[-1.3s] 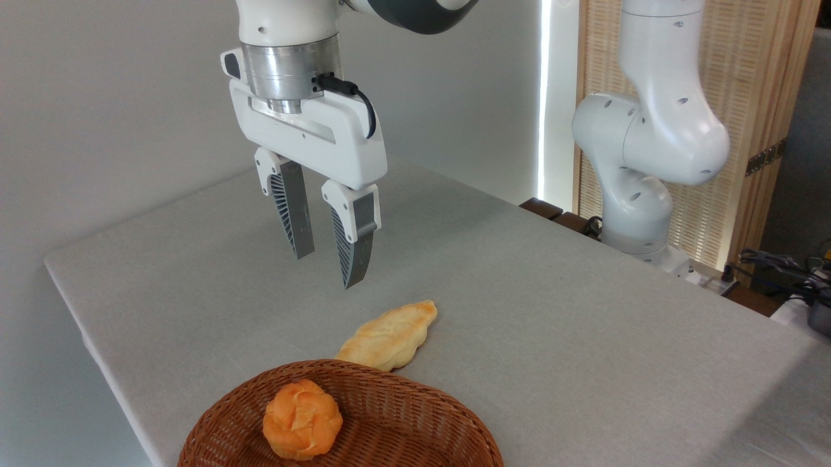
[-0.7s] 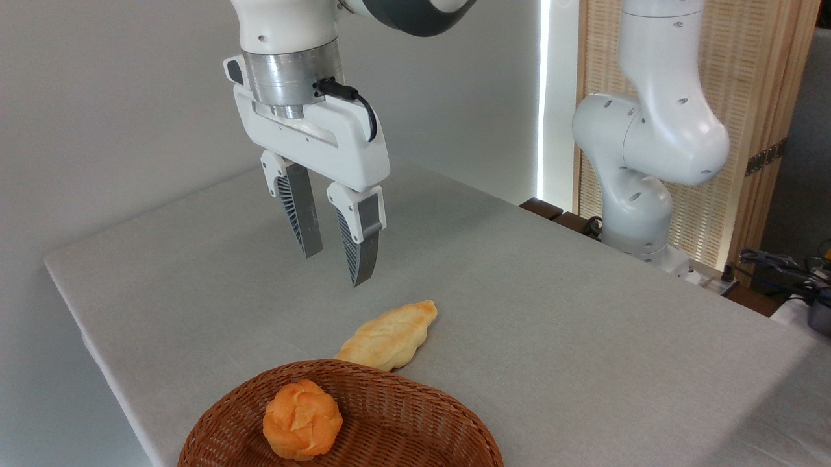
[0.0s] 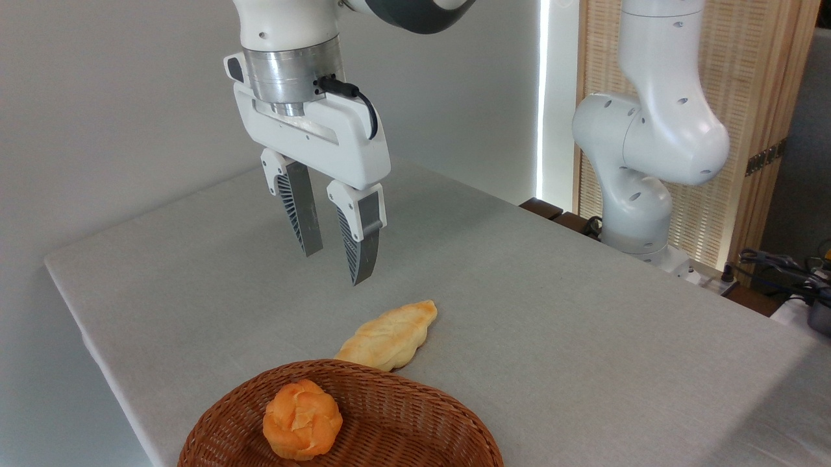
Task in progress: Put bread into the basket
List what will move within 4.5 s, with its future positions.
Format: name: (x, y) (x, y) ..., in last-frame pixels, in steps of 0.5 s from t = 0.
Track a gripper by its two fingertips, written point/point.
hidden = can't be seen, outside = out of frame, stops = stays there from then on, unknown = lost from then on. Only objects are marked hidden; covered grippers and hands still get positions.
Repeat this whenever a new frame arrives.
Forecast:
long golden bread: (386, 340) (386, 340) (388, 340) (392, 342) (397, 343) (396, 342) (378, 329) (342, 305) (353, 378) (360, 422)
robot gripper: (309, 257)/(356, 285) (346, 280)/(391, 307) (369, 299)/(413, 327) (374, 315)/(414, 342) (378, 331)/(415, 358) (380, 338)/(410, 365) (372, 324)/(391, 348) (342, 293)/(358, 316) (346, 352)/(370, 373) (348, 388)/(378, 407)

